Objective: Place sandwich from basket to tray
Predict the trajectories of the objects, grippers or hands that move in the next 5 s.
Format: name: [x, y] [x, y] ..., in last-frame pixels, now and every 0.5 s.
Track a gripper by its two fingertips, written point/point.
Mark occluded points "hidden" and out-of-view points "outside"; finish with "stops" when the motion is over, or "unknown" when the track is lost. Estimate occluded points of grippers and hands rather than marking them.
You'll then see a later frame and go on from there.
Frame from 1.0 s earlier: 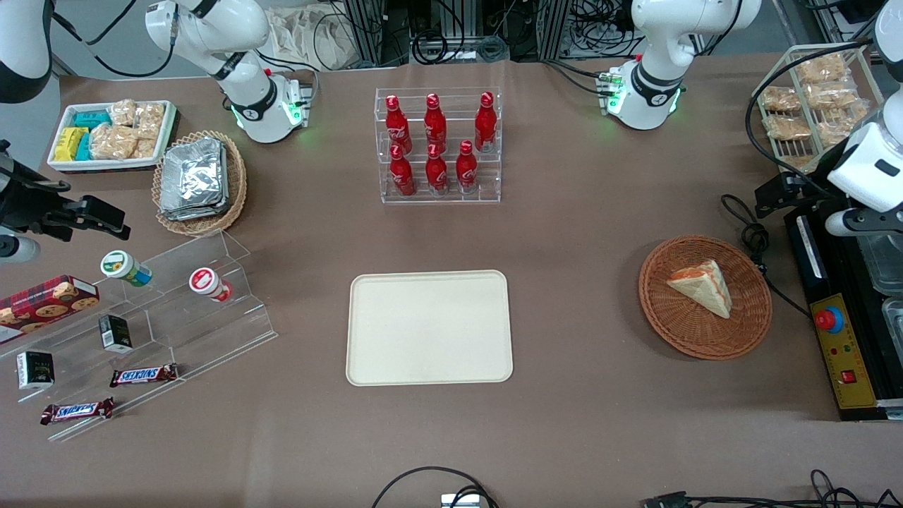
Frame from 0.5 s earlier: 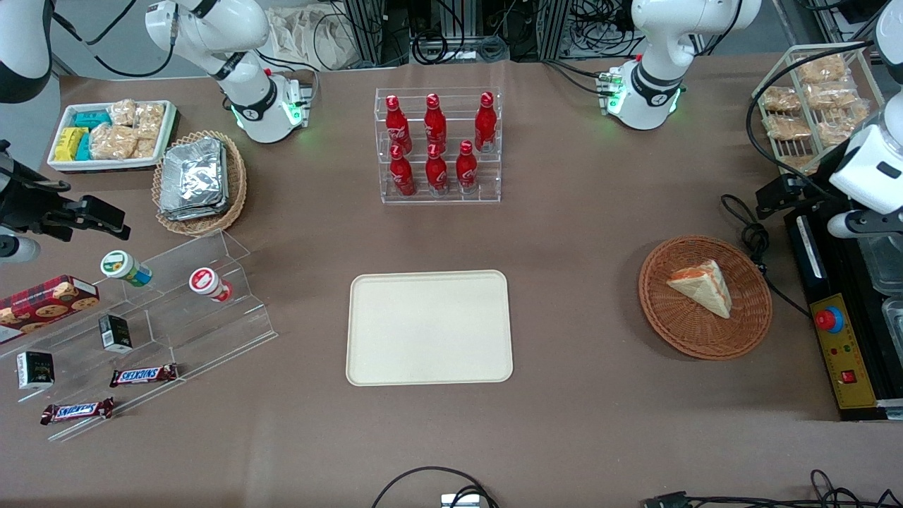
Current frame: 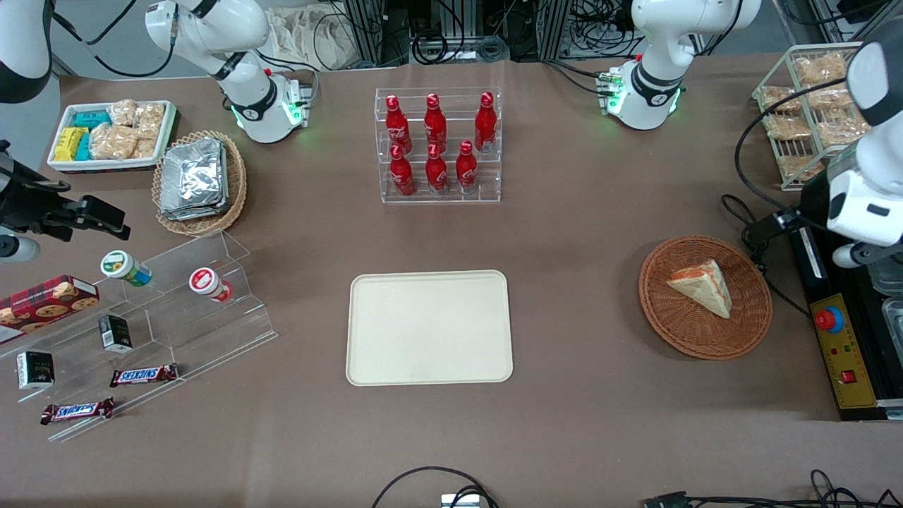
wedge sandwich: [704, 286] [704, 286] [704, 286] [704, 286] [704, 286] [704, 286] [706, 287] [716, 289] [714, 290] [681, 296] [636, 306]
gripper: [753, 240]/[800, 221] [744, 264]/[775, 237] [727, 273]/[748, 242] [714, 286]/[732, 254] [704, 293]/[720, 261] [697, 292]/[712, 262] [698, 287]/[705, 273] [715, 281]/[721, 274] [713, 277]/[720, 273] [681, 276]/[689, 274] [638, 285]/[647, 284]

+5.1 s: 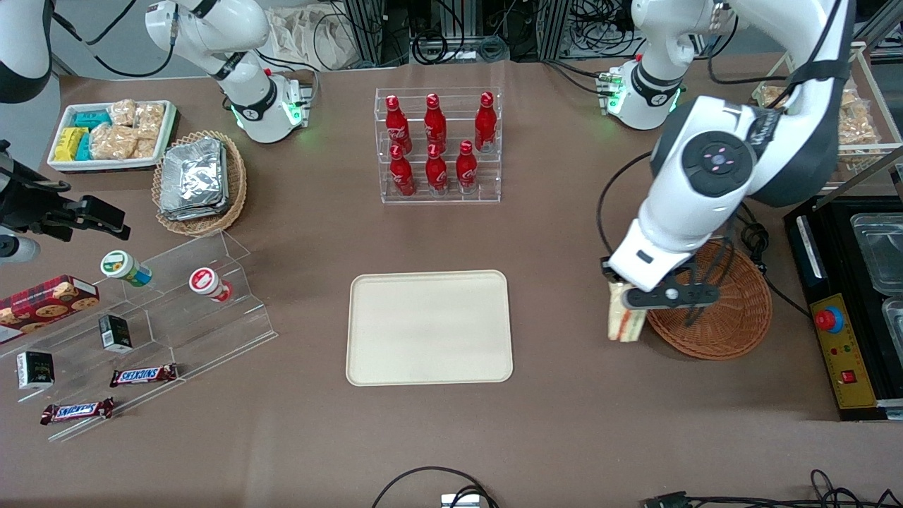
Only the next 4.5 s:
wedge sandwich: [626, 308] [571, 316] [523, 321] [494, 321] [484, 320] stops
gripper: [625, 284]/[634, 284] [572, 294]/[581, 294] [516, 301]/[524, 300] [490, 307]/[499, 306] [482, 307]/[491, 306] [471, 305]/[492, 304] [460, 315]/[499, 309] [497, 331]/[540, 317] [599, 343]/[643, 318] [662, 320]/[709, 297]

